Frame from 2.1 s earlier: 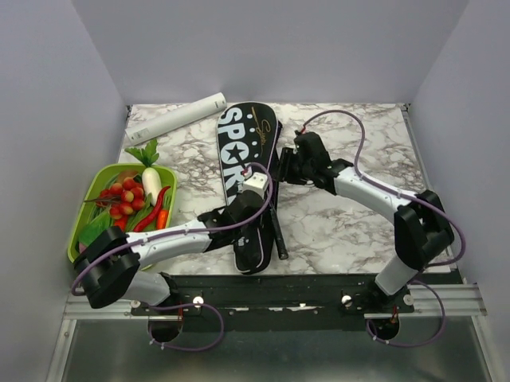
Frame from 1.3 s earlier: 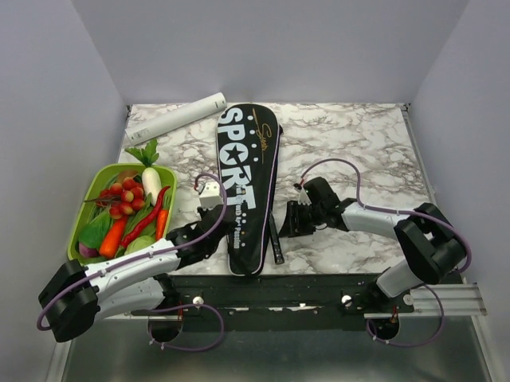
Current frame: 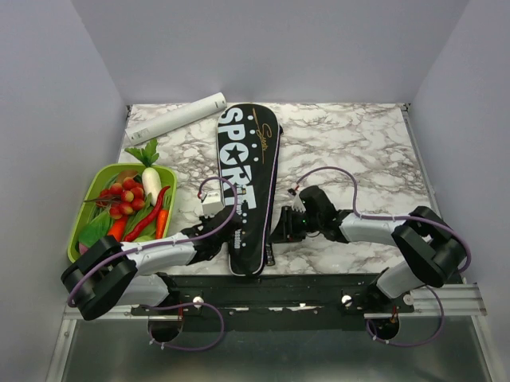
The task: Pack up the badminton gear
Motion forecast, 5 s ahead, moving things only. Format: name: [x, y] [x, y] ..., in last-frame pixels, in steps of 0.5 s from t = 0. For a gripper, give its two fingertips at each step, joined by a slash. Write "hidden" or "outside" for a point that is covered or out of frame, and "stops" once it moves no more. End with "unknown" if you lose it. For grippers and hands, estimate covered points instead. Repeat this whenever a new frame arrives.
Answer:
black SPORT racket bag: [248, 181] [248, 181] [247, 181] [248, 181] [248, 181] [247, 180] [253, 183] [269, 188] [277, 187] [272, 180] [267, 174]
robot's left gripper: [225, 226]/[225, 226] [227, 227]/[227, 227] [226, 229]/[226, 229] [228, 217]/[228, 217] [254, 219]/[254, 219] [255, 220]/[255, 220] [271, 233]/[271, 233] [287, 244]/[287, 244] [286, 232]/[286, 232] [276, 209]/[276, 209] [271, 209]/[271, 209]
robot's right gripper: [269, 240]/[273, 241] [257, 242]/[258, 242] [252, 237]/[256, 238] [286, 198]/[300, 204] [281, 162]/[293, 171] [265, 143]/[276, 151] [270, 150]/[270, 150] [309, 166]/[309, 166] [316, 173]/[318, 178] [327, 178]/[338, 188] [334, 167]/[347, 171]

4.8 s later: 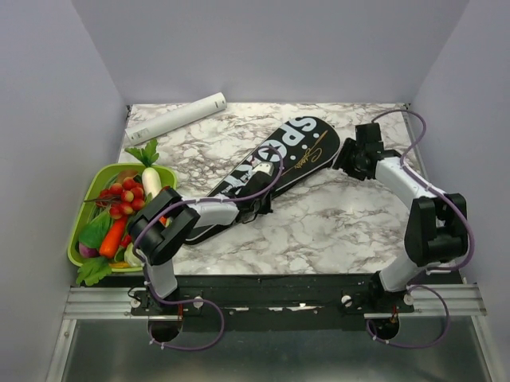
robot's left gripper: [270, 204]/[270, 204] [284, 190]/[284, 190] [263, 180]/[263, 180] [256, 184]/[256, 184] [253, 183]/[253, 183] [251, 182]/[251, 182] [251, 182]/[251, 182] [252, 182]/[252, 182] [252, 182]/[252, 182] [254, 188]/[254, 188] [254, 198]/[257, 198]
robot's right gripper: [334, 168]/[348, 174] [331, 169]/[343, 170] [329, 167]/[336, 168] [325, 167]/[331, 167] [324, 166]/[329, 166] [323, 163]/[327, 163] [323, 163]/[325, 163] [324, 163]/[324, 163] [318, 173]/[318, 173] [316, 157]/[328, 160] [306, 163]/[314, 173]

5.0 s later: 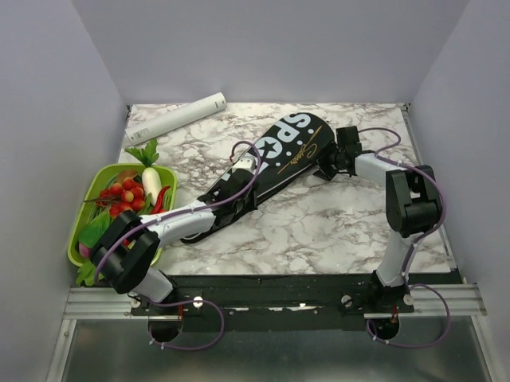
black SPORT racket bag: [265, 172] [267, 172] [274, 181] [274, 181] [274, 181] [275, 181] [275, 180] [275, 180] [274, 180] [270, 180] [268, 179]
robot's left gripper: [253, 198]/[257, 198] [253, 203]/[257, 203] [253, 204]/[257, 205] [254, 204]/[259, 204] [259, 206]/[263, 206] [259, 209]/[263, 210] [261, 208]/[265, 209] [261, 208]/[265, 209] [252, 193]/[256, 193] [255, 195]/[257, 196] [257, 194]/[258, 194]
robot's right gripper: [306, 163]/[314, 173] [308, 167]/[308, 167] [320, 188]/[320, 188] [332, 169]/[345, 178] [336, 192]/[350, 195] [335, 190]/[344, 191] [339, 189]/[343, 190] [339, 188]/[339, 188] [336, 189]/[336, 189] [320, 192]/[320, 192] [267, 213]/[267, 213]

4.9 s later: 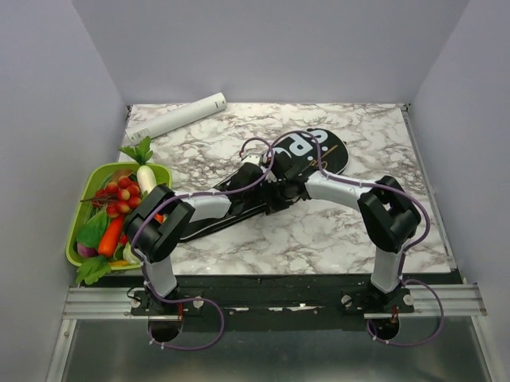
black SPORT racket bag: [268, 179] [269, 179] [269, 179] [268, 179] [267, 179] [265, 181] [264, 182] [265, 183] [268, 184] [276, 179] [286, 175]
robot's left gripper: [257, 194]/[258, 194] [258, 195]/[260, 195] [260, 195]/[261, 196] [261, 196]/[262, 196] [261, 196]/[263, 196] [262, 196]/[263, 196] [262, 196]/[263, 196] [264, 197]/[265, 198] [263, 196]/[268, 196] [242, 199]/[252, 200] [235, 211]/[246, 212]
robot's right gripper: [267, 213]/[267, 213] [306, 198]/[314, 198] [318, 193]/[329, 193] [322, 189]/[329, 188] [324, 186]/[324, 186] [321, 186]/[321, 186] [287, 200]/[287, 200] [285, 201]/[285, 201] [290, 201]/[290, 201] [311, 190]/[311, 190] [317, 185]/[317, 185]

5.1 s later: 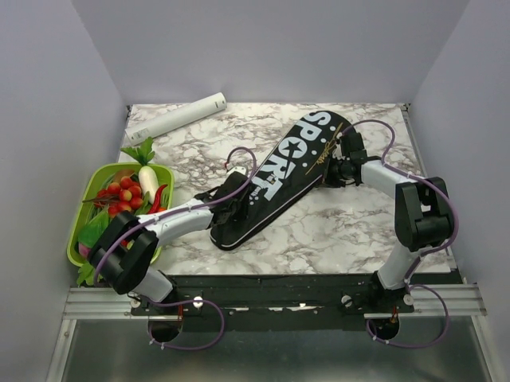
black SPORT racket bag: [288, 174] [297, 167] [299, 167] [298, 169] [298, 169] [298, 169] [298, 169] [299, 168] [301, 170] [317, 162] [332, 161]
robot's left gripper: [236, 211]/[247, 212] [247, 205]/[256, 206] [250, 204]/[259, 205] [249, 207]/[258, 208] [246, 207]/[255, 208] [246, 207]/[255, 208] [245, 206]/[254, 207] [248, 205]/[255, 206] [245, 214]/[253, 215] [245, 229]/[254, 231] [260, 229]/[267, 230]
robot's right gripper: [317, 185]/[317, 185] [294, 200]/[294, 200] [262, 233]/[262, 233] [301, 206]/[311, 205] [306, 202]/[313, 198] [308, 196]/[310, 194] [306, 197]/[306, 197] [263, 234]/[263, 234] [262, 239]/[262, 239] [294, 221]/[294, 221] [296, 233]/[296, 233]

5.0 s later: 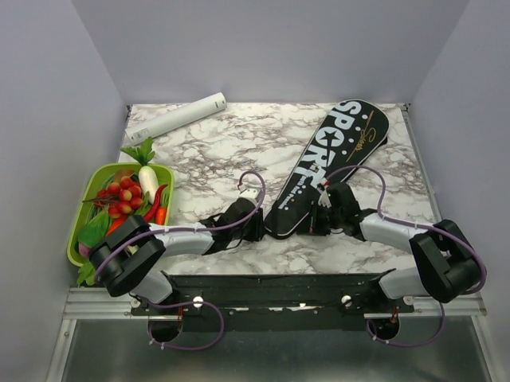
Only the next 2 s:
robot's left gripper: [259, 229]/[266, 231] [265, 228]/[271, 230] [263, 232]/[269, 235] [252, 211]/[270, 217] [234, 188]/[261, 194]
robot's right gripper: [297, 232]/[297, 232] [275, 241]/[275, 241] [272, 228]/[286, 229] [288, 190]/[313, 188] [304, 176]/[332, 173]

